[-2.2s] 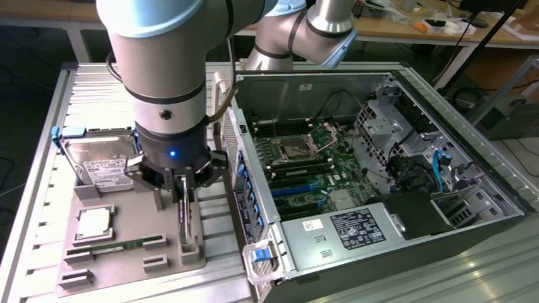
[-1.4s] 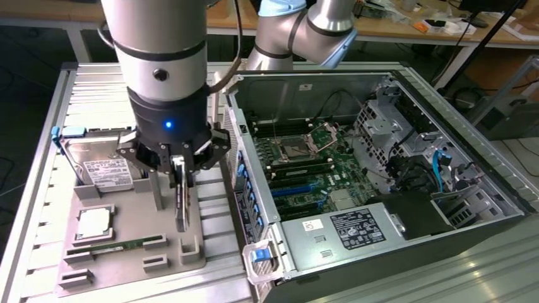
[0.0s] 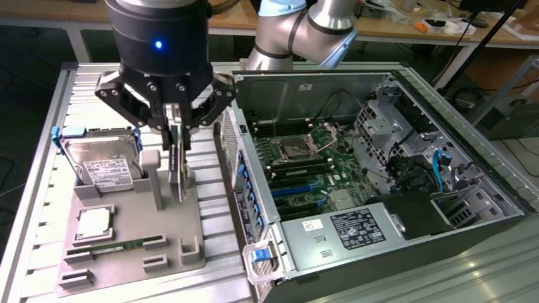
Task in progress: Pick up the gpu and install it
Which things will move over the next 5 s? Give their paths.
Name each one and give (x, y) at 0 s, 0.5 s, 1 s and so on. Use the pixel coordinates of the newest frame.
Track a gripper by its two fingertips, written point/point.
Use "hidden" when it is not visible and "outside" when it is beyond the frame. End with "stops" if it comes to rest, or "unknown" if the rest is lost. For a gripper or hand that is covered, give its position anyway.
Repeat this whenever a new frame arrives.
graphics card: (178, 157) (177, 146) (183, 141) (195, 140) (218, 137) (238, 135) (257, 133) (273, 132) (288, 130) (306, 128) (323, 126)
black two-finger gripper: (168, 148)/(186, 147) (166, 137)/(186, 136) (173, 133)/(192, 132) (185, 132)/(204, 131) (209, 130)/(227, 129) (229, 128)/(246, 127) (247, 127)/(264, 125) (264, 125)/(280, 123) (280, 123)/(296, 122) (298, 122)/(313, 120) (317, 120)/(332, 118)

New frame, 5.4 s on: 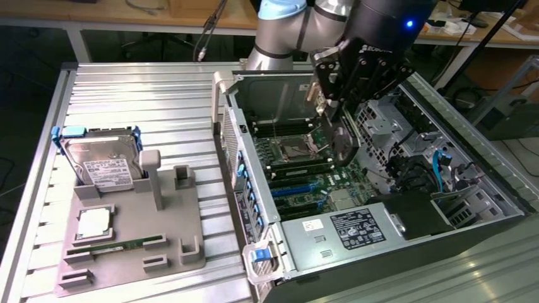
graphics card: (338, 124) (348, 122) (348, 122) (348, 122) (348, 122) (352, 122) (355, 121) (359, 121) stops
black two-finger gripper: (332, 119)/(346, 116) (341, 117)/(355, 114) (341, 117)/(355, 114) (341, 117)/(355, 114) (341, 117)/(355, 114) (345, 116)/(359, 114) (349, 116)/(363, 113) (353, 116)/(367, 113) stops

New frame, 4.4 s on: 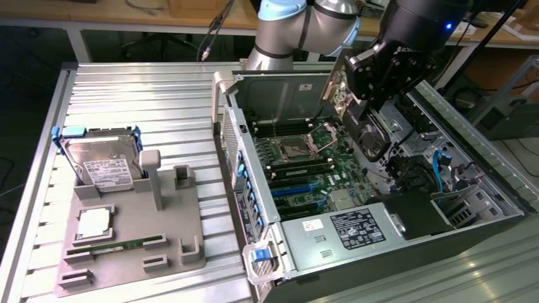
graphics card: (360, 119) (359, 117) (358, 117) (356, 115) (355, 114) (353, 114) (352, 114) (351, 115) stops

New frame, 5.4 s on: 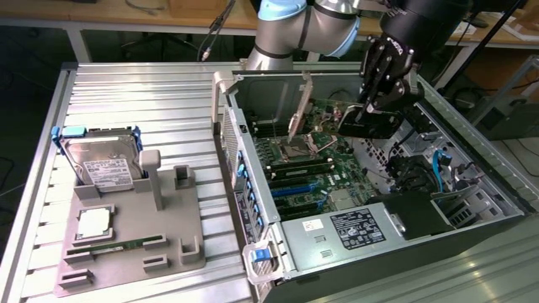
graphics card: (348, 119) (347, 120) (346, 122) (343, 124) (338, 125) (332, 127) (327, 131) (323, 135) stops
black two-finger gripper: (361, 120)/(361, 111) (362, 121)/(361, 112) (362, 122)/(360, 112) (360, 123)/(357, 114) (354, 125)/(351, 115) (348, 126)/(345, 117) (342, 130)/(339, 121) (336, 134)/(333, 125) (333, 137)/(331, 127) stops

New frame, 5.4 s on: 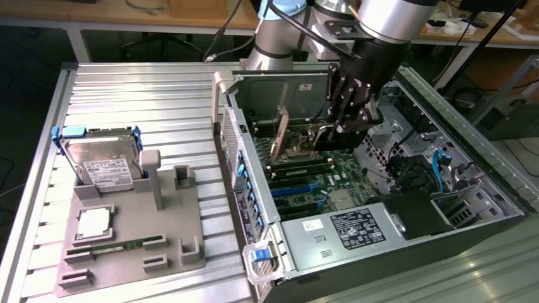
graphics card: (320, 139) (316, 143) (312, 147) (310, 150) (307, 154) (305, 159) (303, 163) (300, 166) (298, 169) (294, 173) (294, 173)
black two-finger gripper: (333, 138)/(330, 129) (328, 143)/(326, 134) (324, 147)/(322, 138) (321, 151)/(318, 142) (318, 156)/(316, 147) (316, 161)/(314, 151) (314, 165)/(311, 156) (311, 168)/(308, 159) (307, 172)/(305, 162) (303, 176)/(301, 167) (304, 177)/(301, 167)

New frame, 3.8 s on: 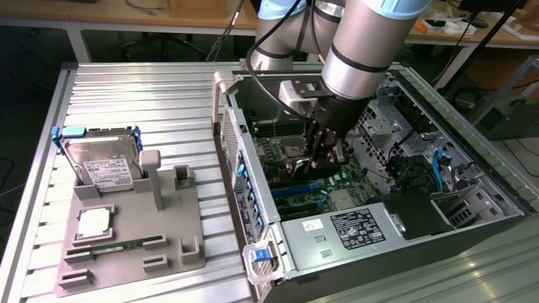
graphics card: (299, 167) (295, 171) (294, 173) (295, 173) (296, 174) (296, 175) (296, 177) stops
black two-finger gripper: (309, 170)/(307, 161) (305, 174)/(302, 165) (303, 177)/(301, 167) (305, 177)/(302, 167) (307, 177)/(304, 168) (307, 179)/(305, 169) (307, 180)/(304, 171) (305, 181)/(303, 172) stops

